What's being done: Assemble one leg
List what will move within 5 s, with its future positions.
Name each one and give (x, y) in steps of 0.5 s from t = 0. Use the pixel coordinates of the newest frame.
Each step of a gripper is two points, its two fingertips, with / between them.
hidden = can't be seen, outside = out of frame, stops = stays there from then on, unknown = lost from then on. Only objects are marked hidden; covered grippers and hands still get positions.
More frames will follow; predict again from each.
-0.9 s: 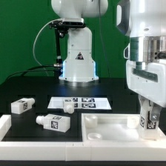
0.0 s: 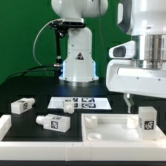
gripper: (137, 113)/(165, 119) (135, 116)/outside (143, 117)/(157, 118) (147, 116)/(154, 119) (147, 115)/(155, 120) (138, 112)/(164, 118) (135, 114)/outside (130, 118)/(159, 119) (133, 119)/(153, 119) (137, 119)/(150, 120) (143, 118)/(153, 121)

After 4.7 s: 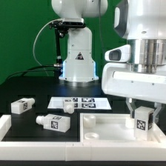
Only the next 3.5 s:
gripper: (138, 119)/(151, 121) (145, 118)/(152, 122) (148, 118)/(151, 122) (140, 115)/(156, 121) (134, 115)/(162, 118) (139, 120)/(161, 121) (136, 120)/(150, 122) (137, 119)/(150, 120)

